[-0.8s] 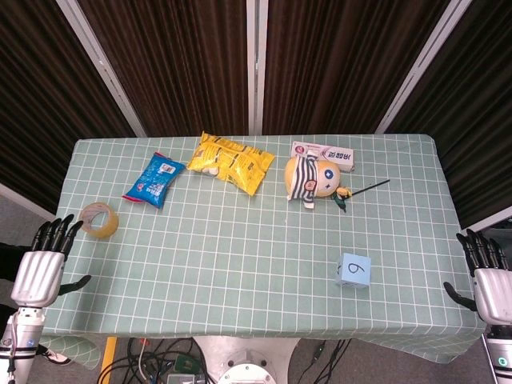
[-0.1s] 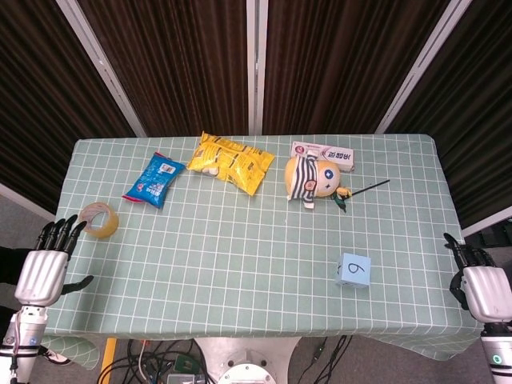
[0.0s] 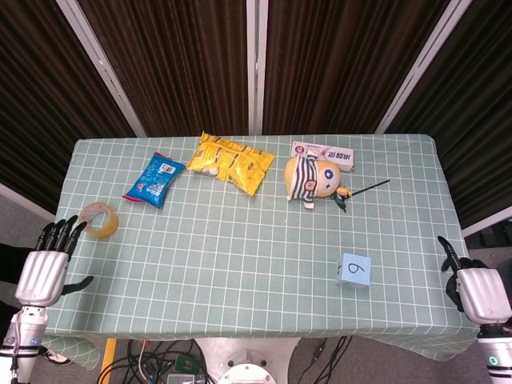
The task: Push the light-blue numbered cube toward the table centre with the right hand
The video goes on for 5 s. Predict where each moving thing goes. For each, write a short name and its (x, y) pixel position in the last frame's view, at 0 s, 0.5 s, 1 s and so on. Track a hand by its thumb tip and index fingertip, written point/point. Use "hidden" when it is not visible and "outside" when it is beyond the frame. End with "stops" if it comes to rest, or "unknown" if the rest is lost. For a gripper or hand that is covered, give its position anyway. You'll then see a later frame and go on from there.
light-blue numbered cube: (354, 270) (354, 270) (354, 270) (340, 266) (328, 259) (322, 253) (318, 249) (319, 247) (325, 244) (331, 243) (332, 242)
left robot hand: (92, 278)/(86, 223) (96, 281)/(90, 227) (89, 282)/(82, 227) (86, 281)/(78, 227) (82, 281)/(73, 226) (79, 280)/(70, 226) (76, 280)/(65, 226) stops
right robot hand: (456, 274)/(439, 238) (433, 293)/(410, 274) (395, 296)/(374, 281) (372, 293)/(350, 278) (350, 287)/(330, 273) (334, 274)/(316, 263) (321, 263)/(304, 253) (318, 255)/(301, 244) (325, 248)/(309, 236) (333, 242)/(315, 228) (382, 247)/(362, 220)

